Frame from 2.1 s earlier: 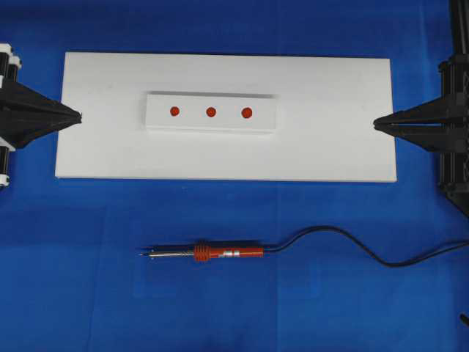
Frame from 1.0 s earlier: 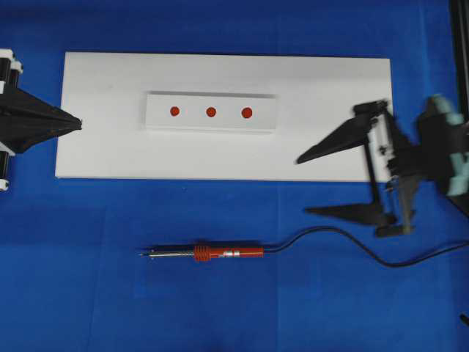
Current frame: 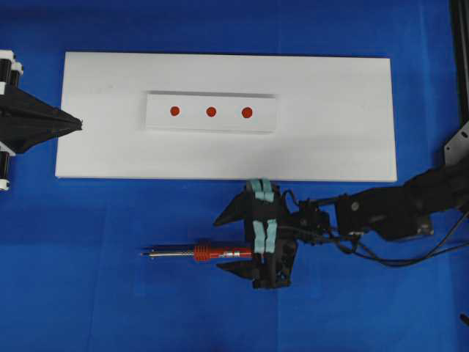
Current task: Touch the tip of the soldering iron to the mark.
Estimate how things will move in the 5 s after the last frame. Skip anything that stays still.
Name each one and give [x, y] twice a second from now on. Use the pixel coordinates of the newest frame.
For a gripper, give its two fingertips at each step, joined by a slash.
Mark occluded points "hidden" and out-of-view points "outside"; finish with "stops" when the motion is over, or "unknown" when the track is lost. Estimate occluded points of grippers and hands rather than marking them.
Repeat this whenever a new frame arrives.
red-handled soldering iron: [203, 253] [202, 252] [205, 244] [210, 236] [223, 225] [225, 196] [223, 114] [229, 102] [235, 95] [235, 95] [232, 99]
robot's right gripper: [219, 270]/[221, 225] [216, 271]/[218, 236] [215, 259]/[215, 253] [221, 245]/[221, 238] [240, 233]/[239, 225] [241, 208]/[241, 200] [240, 101]/[240, 94] [240, 93]/[241, 86] [251, 101]/[251, 94] stops

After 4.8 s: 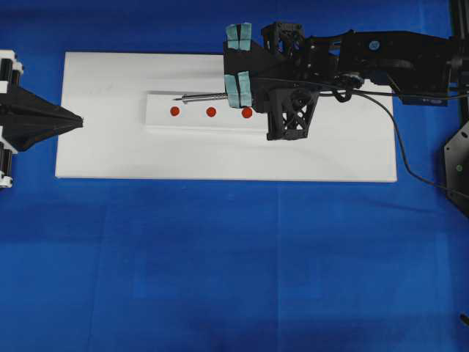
red-handled soldering iron: [235, 95] [228, 104] [223, 108] [223, 106] [223, 107] [223, 108] [226, 103] [230, 90] [240, 81] [261, 86] [280, 88]
robot's right gripper: [251, 101]/[251, 94] [246, 108]/[247, 102] [245, 112]/[245, 106] [246, 109]/[246, 103] [246, 111]/[247, 105] [246, 112]/[247, 106] [247, 112]/[247, 106] [250, 91]/[251, 84] [250, 84]/[251, 77] [280, 92]/[281, 85] [303, 95]/[304, 89]

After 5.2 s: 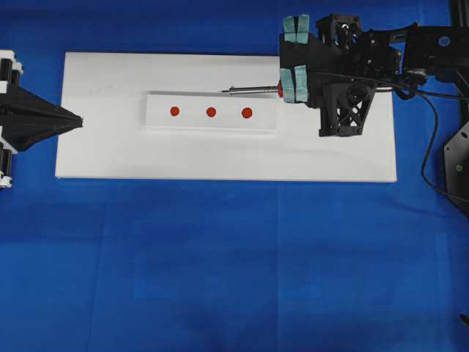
red-handled soldering iron: [287, 89] [286, 90] [278, 94] [268, 102] [259, 111] [259, 111] [259, 111] [259, 111] [259, 110] [263, 98] [276, 83]
robot's right gripper: [302, 95]/[303, 88] [302, 95]/[302, 88] [295, 100]/[296, 93] [282, 111]/[283, 105] [281, 114]/[281, 108] [283, 115]/[283, 109] [284, 114]/[284, 108] [284, 114]/[284, 108] [284, 114]/[284, 108] [283, 105]/[284, 99] [289, 80]/[290, 73]

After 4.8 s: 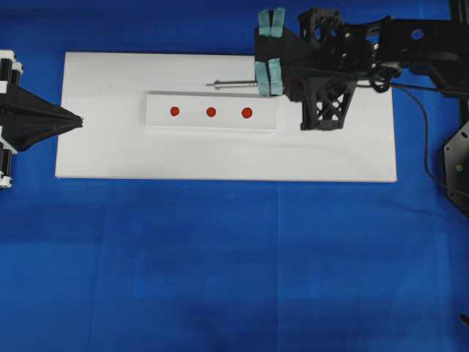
red-handled soldering iron: [270, 83] [285, 82] [301, 81] [328, 85] [327, 85] [324, 88] [305, 104] [295, 112] stops
robot's right gripper: [287, 90]/[288, 83] [289, 79]/[290, 72] [317, 88]/[318, 81] [343, 92]/[344, 85] [343, 92]/[343, 85] [340, 94]/[340, 88] [325, 110]/[325, 103] [320, 117]/[320, 111] stops

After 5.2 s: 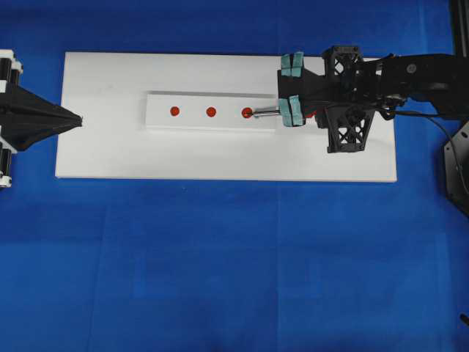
red-handled soldering iron: [295, 111] [295, 111] [301, 115] [307, 118] [313, 124] [311, 202] [281, 223] [209, 228] [188, 234] [196, 250] [199, 254]
robot's right gripper: [319, 117]/[320, 111] [321, 116]/[321, 111] [330, 93]/[331, 86] [334, 86]/[335, 79] [329, 127]/[330, 120] [334, 216]/[335, 208] [304, 230]/[305, 223] [222, 229]/[223, 222] [211, 235]/[212, 228] [214, 253]/[215, 247] [212, 258]/[213, 252]

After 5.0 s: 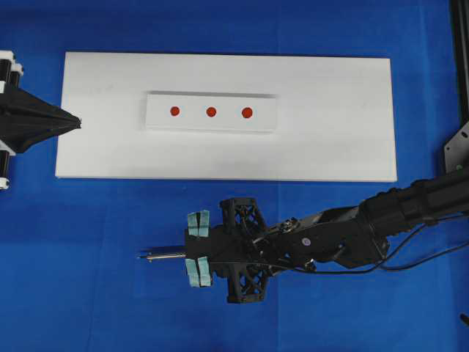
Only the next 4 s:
robot's right gripper: [212, 258]/[213, 252] [209, 279]/[214, 232] [210, 267]/[216, 220] [221, 258]/[228, 207] [215, 164]/[229, 118] [248, 148]/[262, 99] [340, 135]/[349, 84] [385, 146]/[390, 99] [385, 148]/[390, 102]

